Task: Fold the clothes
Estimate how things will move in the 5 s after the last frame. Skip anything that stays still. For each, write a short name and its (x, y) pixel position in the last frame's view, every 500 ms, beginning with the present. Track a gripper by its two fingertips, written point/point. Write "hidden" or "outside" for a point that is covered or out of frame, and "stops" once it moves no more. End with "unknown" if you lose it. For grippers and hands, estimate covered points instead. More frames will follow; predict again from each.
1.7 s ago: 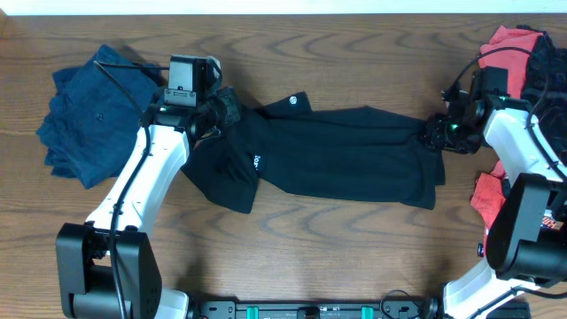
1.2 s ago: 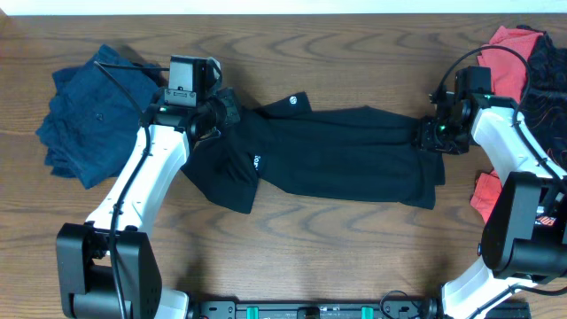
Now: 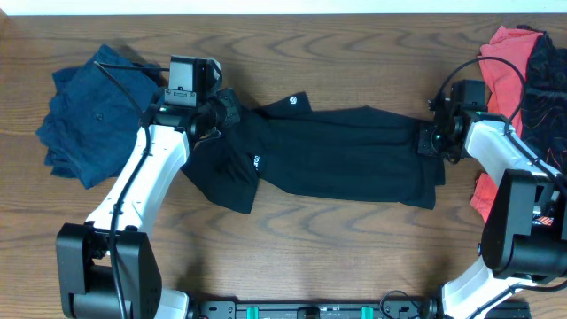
robot's right gripper: (419, 146)/(427, 147) (413, 146)/(432, 149) (415, 147)/(425, 148) (416, 148)/(422, 149) (422, 151)/(422, 151) (443, 138)/(443, 138) (438, 154)/(442, 155) (435, 152)/(449, 155) (420, 161)/(432, 164) (418, 156)/(426, 159) (418, 155)/(421, 156)

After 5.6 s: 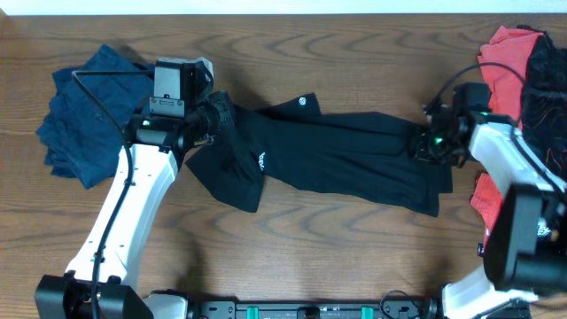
robot's right gripper: (413, 151)/(413, 151) (427, 155)/(435, 157) (428, 143)/(439, 146) (427, 150)/(438, 154) (415, 160)/(425, 163) (415, 156)/(415, 156) (417, 155)/(417, 155) (413, 158)/(413, 158) (404, 152)/(412, 156) (404, 155)/(413, 159) (412, 165)/(420, 168)

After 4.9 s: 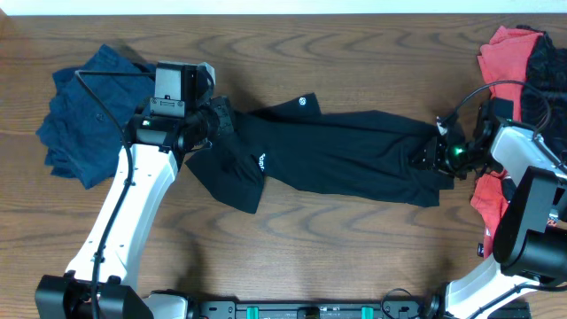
black t-shirt: (322, 156) (322, 156) (322, 156) (322, 156) (322, 156) (319, 154) (329, 156) (341, 158) (341, 162) (333, 75) (328, 43)
robot's left gripper: (231, 116)/(231, 116) (231, 116)/(231, 116) (231, 116)/(231, 116) (231, 116)/(231, 116) (231, 116)/(231, 116) (227, 114)/(227, 113) (199, 105)/(200, 105) (193, 139)/(193, 139) (202, 85)/(203, 85) outside outside
robot's right gripper: (411, 163)/(419, 167) (411, 159)/(419, 163) (406, 159)/(412, 161) (408, 154)/(414, 157) (402, 154)/(405, 155) (429, 152)/(429, 152) (477, 122)/(477, 122) (532, 114)/(532, 114) (497, 84)/(497, 84) (491, 15)/(491, 15) (535, 14)/(535, 14)

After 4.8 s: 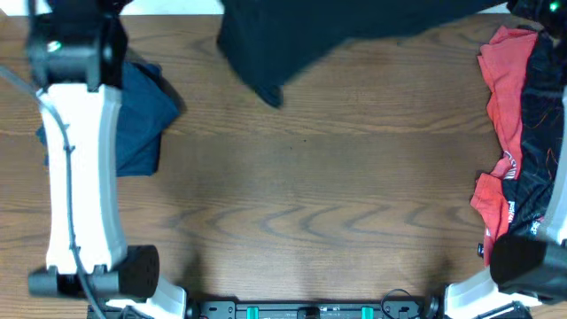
black t-shirt: (328, 9) (329, 94) (334, 146) (336, 156) (340, 152) (341, 124) (340, 121) (338, 126) (333, 79) (330, 23) (334, 68)
robot's left gripper: outside (194, 102)/(195, 101) (218, 188)/(219, 188) (228, 224)/(229, 223) (240, 164)/(241, 164) (214, 116)/(215, 116) (172, 133)/(173, 134) (218, 59)/(219, 59) outside outside (220, 101)/(220, 100)
robot's right gripper: outside (516, 93)/(516, 93) (494, 178)/(494, 178) (492, 195)/(492, 195) (475, 170)/(475, 170) (526, 97)/(526, 97) (562, 88)/(562, 88) (494, 62)/(494, 62) outside outside (513, 109)/(513, 109)

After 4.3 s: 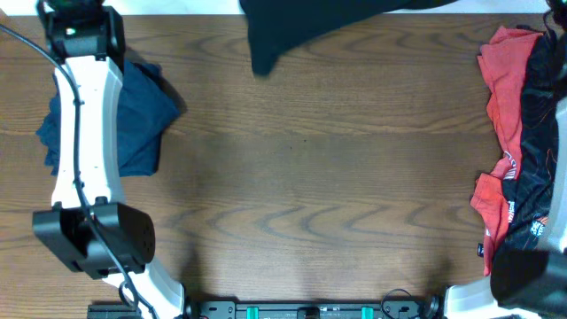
black t-shirt: (328, 4) (333, 50) (337, 95) (342, 140) (343, 136) (343, 132) stops
robot's left gripper: outside (222, 68)/(222, 67) (226, 132)/(227, 131) (243, 207)/(244, 207) (231, 219)/(232, 218) (234, 162)/(235, 162) (244, 132)/(245, 131) (243, 125)/(251, 121) (208, 132)/(232, 115) (204, 152)/(225, 134) (216, 150)/(237, 137)
robot's right gripper: outside (523, 75)/(523, 75) (502, 155)/(502, 155) (487, 190)/(487, 190) (472, 209)/(472, 209) (465, 175)/(465, 175) (457, 135)/(457, 135) (464, 134)/(469, 136) (461, 138)/(469, 143) (437, 151)/(444, 154) (435, 170)/(442, 172)

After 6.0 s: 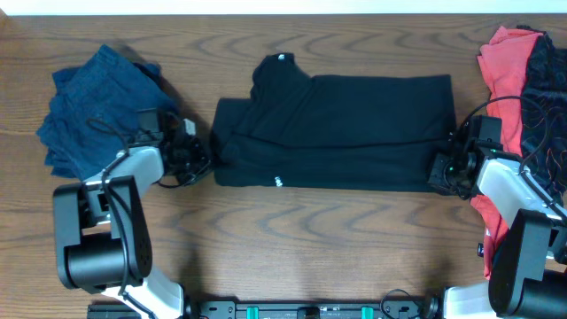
black t-shirt: (336, 131) (323, 136) (317, 138) (313, 140) (311, 141) (309, 142) (307, 143) (308, 143) (310, 143) stops
robot's left gripper: (218, 163)/(219, 163) (206, 172)/(206, 172) (201, 176)/(217, 163) (190, 177)/(204, 163) (188, 179)/(188, 178) (181, 179)/(182, 178) (174, 178)/(180, 175) (174, 179)/(180, 175) (174, 180)/(180, 176) (167, 182)/(168, 182) (170, 182)/(179, 176)
robot's right gripper: (435, 177)/(443, 180) (438, 179)/(445, 182) (439, 179)/(445, 182) (439, 179)/(445, 181) (440, 180)/(444, 182) (442, 182)/(446, 184) (442, 182)/(447, 183) (430, 162)/(436, 164) (418, 174)/(422, 175) (427, 173)/(431, 174) (428, 173)/(432, 174)

